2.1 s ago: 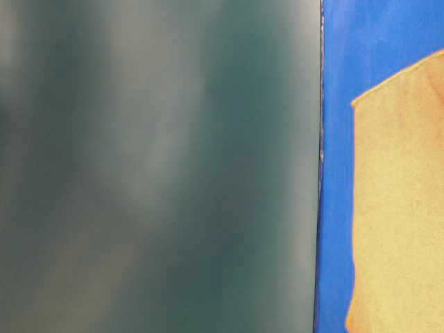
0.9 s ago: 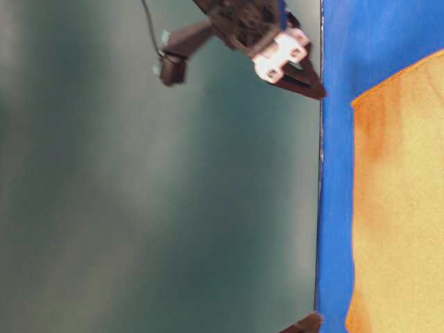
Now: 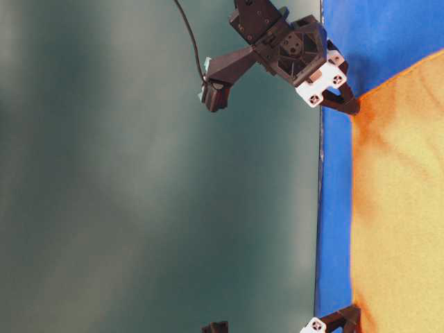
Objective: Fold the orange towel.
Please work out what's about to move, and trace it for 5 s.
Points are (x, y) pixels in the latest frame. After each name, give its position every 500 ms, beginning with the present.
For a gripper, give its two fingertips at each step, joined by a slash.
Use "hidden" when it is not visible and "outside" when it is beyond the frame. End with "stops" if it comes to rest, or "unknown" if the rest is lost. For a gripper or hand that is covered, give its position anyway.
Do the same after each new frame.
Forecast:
orange towel: (400, 202) (397, 202) (392, 201) (413, 194) (424, 189) (424, 189) (424, 189) (424, 189) (423, 190) (412, 190) (402, 189)
left gripper: (357, 307)/(360, 310) (347, 307)/(350, 311) (343, 316)/(348, 321) outside outside outside outside outside outside outside outside
right gripper: (355, 113)/(359, 110) (350, 110)/(353, 107) (337, 112)/(341, 108) (389, 86)/(393, 82) (439, 55)/(443, 50) (442, 54)/(443, 50) (412, 56)/(428, 50) (362, 77)/(369, 70) (419, 76)/(423, 69) (393, 77)/(397, 70) (367, 77)/(371, 72)

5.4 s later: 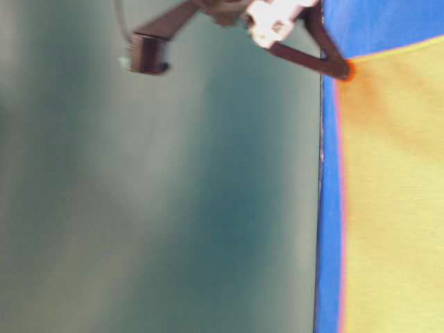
orange towel: (393, 189) (375, 189) (360, 184) (355, 149) (354, 95) (354, 41) (383, 44) (395, 97) (396, 102) (400, 125) (398, 128)
left gripper: outside outside (274, 254)/(282, 260) (273, 198)/(281, 203) (270, 107)/(280, 110) (268, 17)/(278, 17) (323, 18)/(334, 19) (402, 98)/(412, 104) (417, 124)/(436, 132) (360, 186)/(417, 199) (245, 271)/(262, 295)
right gripper: (345, 78)/(349, 73) (305, 74)/(309, 69) (274, 86)/(279, 81) (262, 84)/(266, 80) (258, 70)/(262, 65) (254, 55)/(258, 51) (272, 93)/(276, 89) (295, 149)/(299, 145) (303, 144)/(307, 140) (298, 133)/(303, 129) (245, 68)/(250, 64)

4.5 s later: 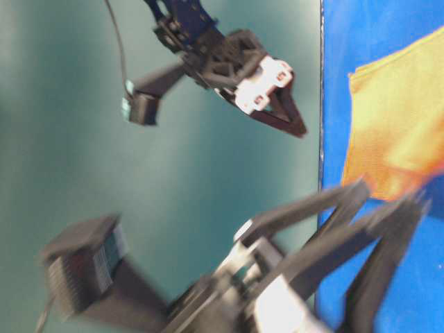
orange towel: (400, 125) (398, 128) (398, 128) (398, 128) (398, 128) (398, 128) (398, 126) (389, 127) (385, 125) (388, 120) (418, 110)
left gripper: (366, 182)/(425, 194) (247, 269)/(264, 293) (227, 305)/(240, 322) (227, 284)/(239, 292) (279, 202)/(285, 206) (357, 179)/(362, 182) (359, 180)/(362, 182) (338, 181)/(342, 184) (331, 185)/(336, 188) (348, 191)/(354, 195) (418, 197)/(425, 202)
right gripper: (301, 137)/(305, 132) (247, 71)/(251, 67) (228, 12)/(235, 8) (230, 17)/(237, 14) (286, 70)/(290, 66) (364, 83)/(368, 78) (362, 81)/(366, 77) (342, 81)/(346, 77) (333, 73)/(337, 68) (342, 51)/(346, 46) (407, 28)/(412, 23)

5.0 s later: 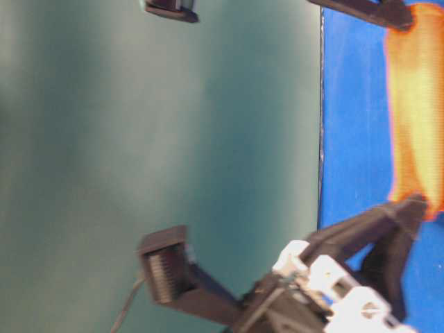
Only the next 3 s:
left gripper: (418, 197)/(425, 202) (436, 206)/(441, 214) outside outside outside outside outside
right gripper: (407, 28)/(411, 23) (436, 22)/(438, 15) outside outside outside outside outside

